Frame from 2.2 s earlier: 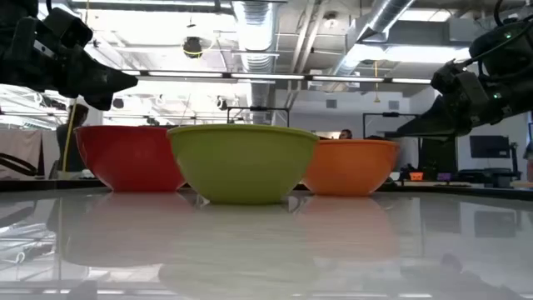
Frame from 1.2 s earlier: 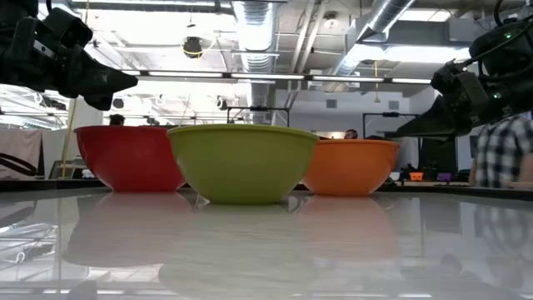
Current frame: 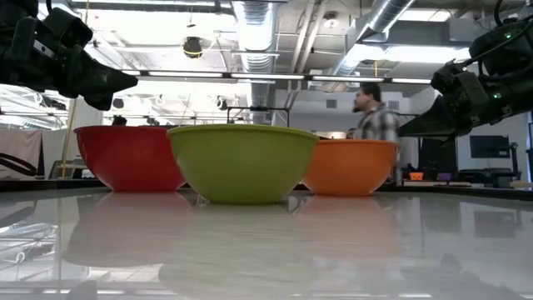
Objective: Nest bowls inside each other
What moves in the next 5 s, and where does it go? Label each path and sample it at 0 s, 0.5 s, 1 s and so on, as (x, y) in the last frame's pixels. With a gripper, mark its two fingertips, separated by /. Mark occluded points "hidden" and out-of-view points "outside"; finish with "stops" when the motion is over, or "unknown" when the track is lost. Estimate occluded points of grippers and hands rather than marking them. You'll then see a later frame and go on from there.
orange bowl: (346, 167) (346, 167) (346, 167) (346, 167) (346, 167) (346, 167) (346, 167) (346, 167) (345, 166) (320, 139) (254, 104)
right gripper: (388, 135)/(397, 132) (388, 135)/(397, 132) (388, 134)/(397, 130) (390, 103)/(391, 100) (378, 84)/(381, 88) (372, 115)/(383, 118) (367, 143)/(384, 145) (365, 158)/(380, 160) (365, 152)/(373, 155) (346, 127)/(351, 130) (283, 105)/(287, 108)

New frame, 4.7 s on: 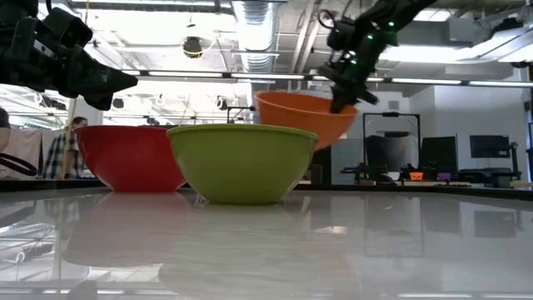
large red bowl: (144, 157) (144, 157) (145, 156) (146, 156) (149, 157) (160, 157) stops
orange bowl: (305, 122) (221, 92) (179, 96) (165, 102) (159, 105) (162, 131) (171, 146) (171, 146) (171, 146) (171, 146) hidden
right gripper: (333, 112)/(338, 115) (249, 100)/(253, 103) (208, 116)/(212, 119) (196, 126)/(200, 129) (191, 125)/(196, 129) (190, 124)/(201, 130) (189, 118)/(206, 127) (194, 112)/(206, 118) (199, 105)/(205, 109) (204, 117)/(207, 119) (218, 116)/(221, 118)

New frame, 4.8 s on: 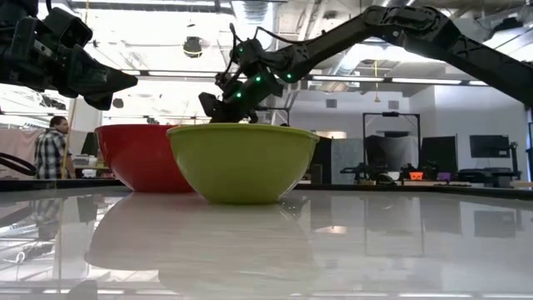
green bowl: (243, 163) (243, 163) (243, 163) (245, 163) (248, 163) (236, 144) (215, 113) (194, 83) (177, 95) (163, 114) (164, 127)
right gripper: (206, 130)/(209, 132) (236, 96)/(239, 98) (265, 106)/(279, 109) (275, 125)/(287, 127) (280, 145)/(287, 148) (268, 138)/(274, 141) (245, 113)/(250, 116) (222, 88)/(227, 91) (206, 109)/(211, 112) (193, 121)/(199, 123) (199, 131)/(206, 134)

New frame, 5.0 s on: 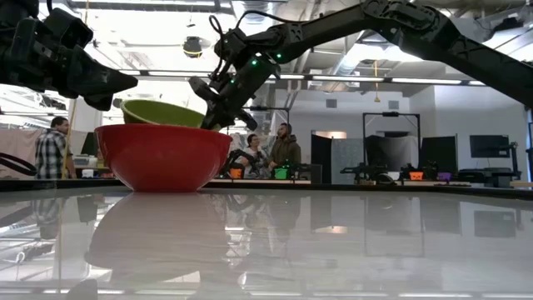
right gripper: (199, 131)/(206, 134) (196, 131)/(206, 134) (200, 124)/(208, 128) (184, 75)/(193, 79) (96, 33)/(106, 28) (48, 83)/(53, 83) (0, 133)/(0, 138) outside outside outside outside

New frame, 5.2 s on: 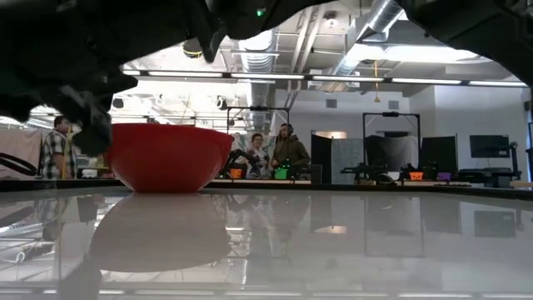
blue bowl: hidden (80, 51) (196, 41) (199, 98) (181, 128) hidden hidden hidden hidden hidden hidden
right gripper: outside (15, 50)/(23, 57) outside (223, 85)/(228, 88) (206, 121)/(211, 124) (204, 128)/(209, 130) (202, 131)/(209, 133) (207, 125)/(214, 128) (214, 122)/(219, 125) (214, 121)/(218, 124) (217, 97)/(221, 100)

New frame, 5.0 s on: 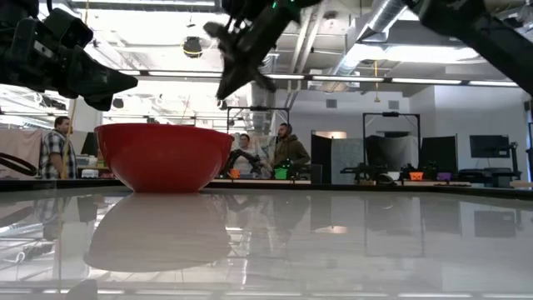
small pink bowl: hidden hidden hidden hidden hidden hidden hidden (236, 73) (184, 111) (167, 128) (167, 133)
right gripper: (217, 97)/(221, 100) (294, 60)/(298, 62) outside outside outside outside outside (257, 77)/(263, 85) (204, 116)/(209, 120) (188, 131)/(193, 135) (188, 133)/(196, 139)

